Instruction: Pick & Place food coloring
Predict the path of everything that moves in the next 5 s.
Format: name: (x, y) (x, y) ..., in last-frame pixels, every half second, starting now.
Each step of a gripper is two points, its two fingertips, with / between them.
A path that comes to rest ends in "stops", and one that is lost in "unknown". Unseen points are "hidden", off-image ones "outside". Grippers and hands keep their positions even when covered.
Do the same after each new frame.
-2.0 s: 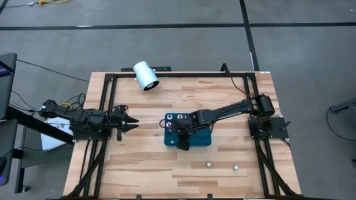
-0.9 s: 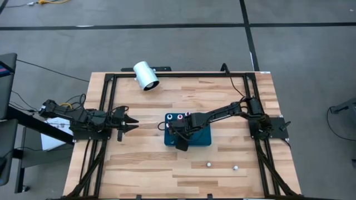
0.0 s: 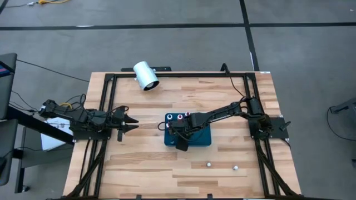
robot's right gripper: (181, 139)/(182, 135) (181, 141)/(182, 137) (187, 137)/(188, 133) (193, 142)/(194, 137) (203, 139)/(204, 134) (222, 147)/(223, 142) (237, 158)/(238, 154) (242, 169)/(242, 164) (239, 167)/(239, 162) (235, 172)/(236, 167) (237, 169)/(238, 165)

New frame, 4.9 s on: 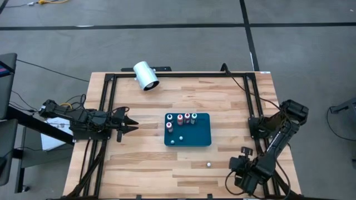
robot's right gripper: (237, 168)/(238, 164) (237, 170)/(238, 165) (237, 168)/(238, 163) (235, 167)/(237, 163) (233, 166)/(234, 162) (233, 166)/(234, 162) (233, 165)/(234, 162) (233, 164)/(234, 162) (233, 163)/(234, 160) (225, 155)/(226, 153) (206, 141)/(206, 139)

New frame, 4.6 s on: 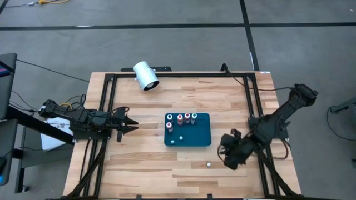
robot's right gripper: (222, 153)/(222, 150) (203, 140)/(203, 137) (198, 135)/(199, 133) (189, 135)/(189, 133) (186, 137)/(187, 135) (185, 136)/(185, 134) (185, 135)/(185, 132) (184, 136)/(185, 132) (186, 133)/(187, 129) (197, 136)/(198, 132) (217, 161)/(217, 157)

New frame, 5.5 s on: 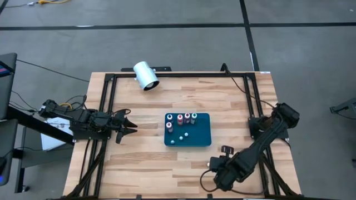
robot's right gripper: (219, 170)/(219, 165) (216, 169)/(217, 165) (213, 173)/(215, 164) (209, 170)/(212, 162) (207, 167)/(210, 159) (208, 167)/(211, 160) (207, 166)/(210, 160) (208, 164)/(209, 161) (208, 166)/(209, 164) (200, 169)/(201, 167) (195, 156)/(195, 153)

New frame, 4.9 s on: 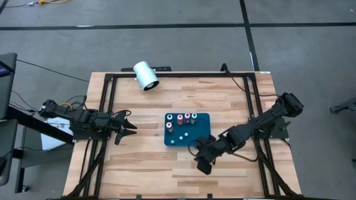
robot's right gripper: (196, 159)/(196, 157) (191, 144)/(192, 142) (195, 132)/(196, 130) (197, 131)/(198, 129) (193, 137)/(195, 135) (194, 137)/(195, 135) (193, 137)/(195, 135) (193, 137)/(194, 135) (192, 138)/(194, 134) (192, 138)/(195, 134) (190, 132)/(192, 128)

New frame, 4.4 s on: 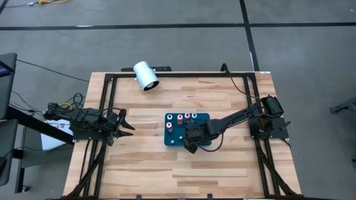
robot's left gripper: (135, 130)/(133, 134) (135, 130)/(133, 134) (135, 131)/(133, 135) (135, 130)/(133, 135) (135, 130)/(133, 134) (135, 130)/(133, 134) (135, 130)/(133, 134) (136, 125)/(134, 130) (136, 123)/(135, 127) stops
robot's right gripper: (192, 139)/(195, 134) (190, 134)/(192, 131) (197, 124)/(199, 120) (201, 115)/(203, 110) (211, 109)/(212, 104) (218, 115)/(219, 110) (225, 116)/(225, 112) (237, 112)/(237, 108) (233, 114)/(233, 110) (227, 125)/(226, 122) (227, 126)/(226, 123)

